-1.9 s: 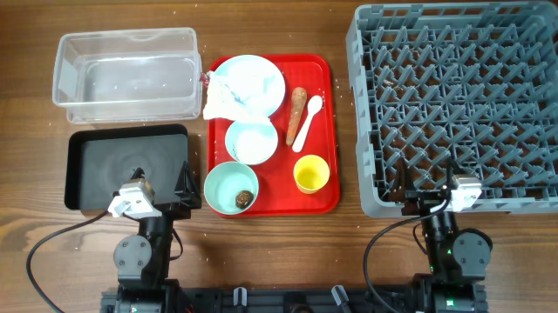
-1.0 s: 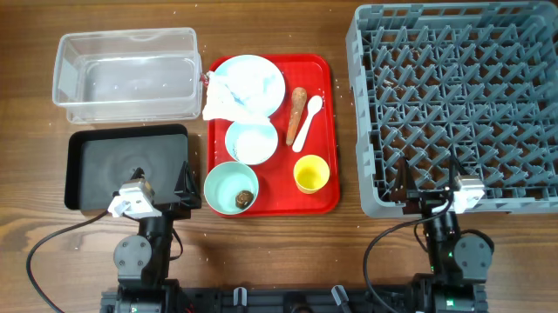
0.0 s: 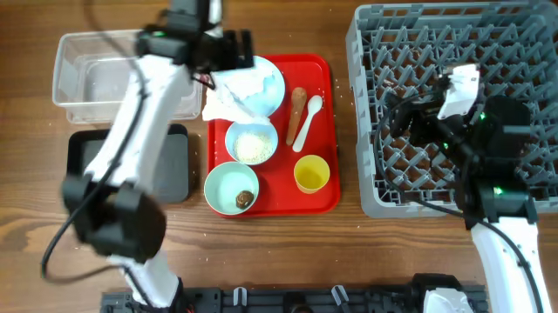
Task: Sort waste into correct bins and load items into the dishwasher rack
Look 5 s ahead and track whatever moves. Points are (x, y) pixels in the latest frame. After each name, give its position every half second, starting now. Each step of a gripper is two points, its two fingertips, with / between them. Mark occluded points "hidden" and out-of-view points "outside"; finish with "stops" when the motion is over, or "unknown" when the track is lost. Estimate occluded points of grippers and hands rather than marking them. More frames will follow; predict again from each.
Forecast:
crumpled white napkin: (233, 97) (235, 99) (243, 103) (249, 82) (205, 67) (136, 67) (143, 74) (150, 80) stops
red candy wrapper: (214, 82) hidden hidden hidden hidden hidden hidden (102, 86) stops
light blue bowl: (251, 142) (251, 142) (251, 142) (252, 142) (253, 143) (253, 143) (253, 143) (254, 143) (224, 141) (194, 140) (164, 140)
white rice: (252, 145) (252, 145) (252, 145) (253, 147) (254, 148) (254, 148) (254, 148) (255, 149) (222, 147) (190, 145) (160, 147)
robot's left gripper: (208, 56)/(251, 51) (225, 105)/(260, 83) (226, 99)/(257, 76) (243, 88)/(243, 88) (199, 37)/(199, 37) (107, 65)/(140, 38) (196, 80)/(243, 70) (272, 138)/(289, 141) (280, 142)/(280, 142) (249, 121)/(249, 121) (171, 129)/(171, 129)
robot's right gripper: (388, 95)/(432, 87) (384, 101)/(426, 93) (381, 104)/(422, 97) (380, 106)/(421, 100) (380, 106)/(421, 100) (380, 106)/(421, 100) (382, 104)/(423, 99) (382, 108)/(422, 104) stops

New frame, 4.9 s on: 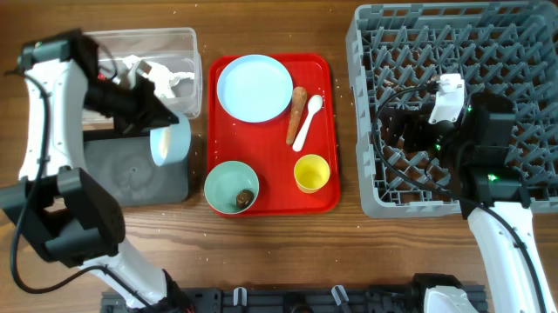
light blue bowl: (170, 139) (142, 142) (114, 145) (108, 150) (117, 138) (206, 133) (250, 137) (251, 141) stops
white rice: (164, 143) (143, 160) (121, 177) (116, 182) stops
mint green bowl: (231, 188) (231, 188) (231, 188) (231, 188) (231, 188) (231, 188) (231, 188) (231, 188) (217, 172) (176, 147) (134, 138)
brown food scrap: (244, 199) (244, 199) (244, 199) (244, 199) (244, 199) (244, 199) (244, 199) (244, 199) (229, 183) (214, 166) hidden
robot's left gripper: (179, 120)/(179, 120) (118, 132)/(118, 132) (105, 133)/(105, 133) (89, 138)/(89, 138) (91, 132)/(91, 132) (268, 102)/(268, 102) (262, 141)/(275, 145) (250, 176)/(268, 179) (255, 196)/(255, 196) (176, 119)/(176, 118) (136, 135)/(136, 135)

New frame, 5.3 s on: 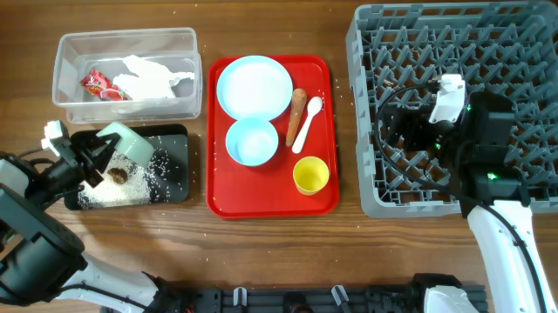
mint green bowl: (127, 143) (189, 147) (220, 177) (232, 189) stops
carrot: (296, 116) (296, 116) (296, 116) (296, 116) (296, 116) (296, 116) (297, 116) (299, 116) hidden (127, 160) (133, 166)
robot's left gripper: (119, 136)/(119, 136) (203, 140)/(203, 140) (253, 184)/(253, 184) (262, 150)/(297, 154) (280, 96)/(300, 99) (288, 108)/(302, 109) (294, 114)/(308, 116) (300, 94)/(304, 94) (122, 110)/(125, 107) (125, 172)/(130, 162) (116, 121)/(143, 99)

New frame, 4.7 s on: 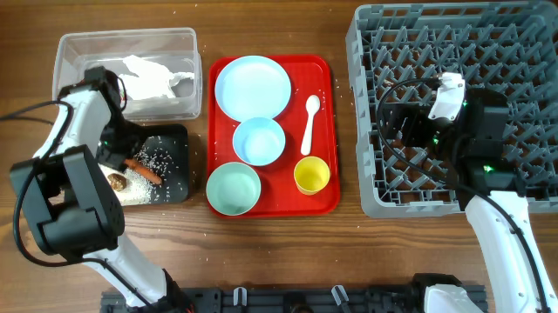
light blue bowl: (259, 142) (259, 142) (259, 142) (259, 142) (259, 142) (263, 142) (269, 143) hidden (400, 30) (381, 58) (379, 60)
robot's left gripper: (125, 172)/(138, 154) (152, 93)/(184, 77) (209, 60)/(245, 56) (227, 70)/(262, 68) (196, 71)/(233, 63) (122, 79)/(161, 54) stops
robot's right gripper: (382, 107)/(421, 109) (381, 79)/(417, 79) (371, 54)/(409, 57) (371, 60)/(408, 62) (288, 88)/(317, 86) (277, 140)/(298, 129) (290, 115)/(290, 114) outside (406, 21)/(412, 15) (354, 40)/(376, 19) (259, 124)/(293, 107)

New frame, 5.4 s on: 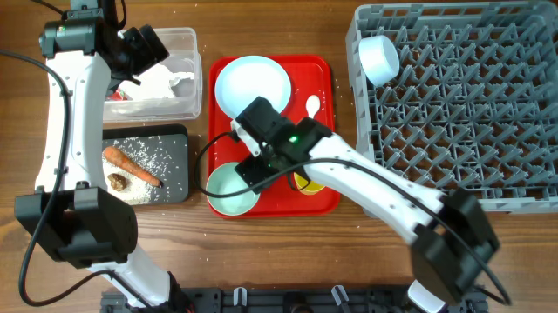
mint green bowl: (234, 189) (247, 185) (367, 115) (407, 94) (419, 89) hidden hidden hidden (388, 114) stops
light blue plate: (253, 89) (253, 89) (253, 89) (253, 89) (253, 89) (253, 89) (253, 89) (253, 89) (251, 94) (260, 105) (406, 49)
robot's right gripper: (247, 177)/(272, 154) (266, 173)/(266, 173) (390, 87)/(391, 86) (473, 65)/(473, 64) (437, 79)/(438, 79) (426, 84)/(427, 83) (374, 105)/(401, 83) (286, 115)/(323, 94) (276, 98)/(293, 95) (291, 104)/(292, 104) (491, 11)/(491, 11)

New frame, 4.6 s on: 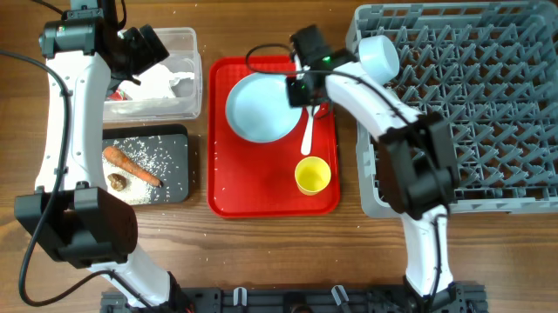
light blue plate: (263, 107) (441, 35) (429, 50) (417, 56) (405, 62) stops
yellow cup: (312, 176) (312, 176) (312, 176) (312, 176) (312, 176) (306, 155) (300, 135) (294, 115) (279, 72) (331, 98) (399, 141)
robot's left gripper: (121, 79)/(160, 54) (121, 79)/(160, 54) (121, 79)/(160, 54) (121, 79)/(160, 54) (121, 79)/(160, 54) (186, 99)/(222, 86) (289, 170)/(309, 179) (284, 122)/(284, 122) (268, 67)/(268, 67) (275, 67)/(274, 67) (209, 73)/(246, 64)
robot's right gripper: (301, 95)/(301, 95) (506, 11)/(507, 11) (477, 27)/(478, 27) (470, 26)/(499, 14) (339, 76)/(382, 56) (403, 53)/(451, 56) (407, 59)/(455, 63) (387, 52)/(429, 53) (290, 71)/(297, 45) (280, 75)/(283, 56) (392, 108)/(419, 115)

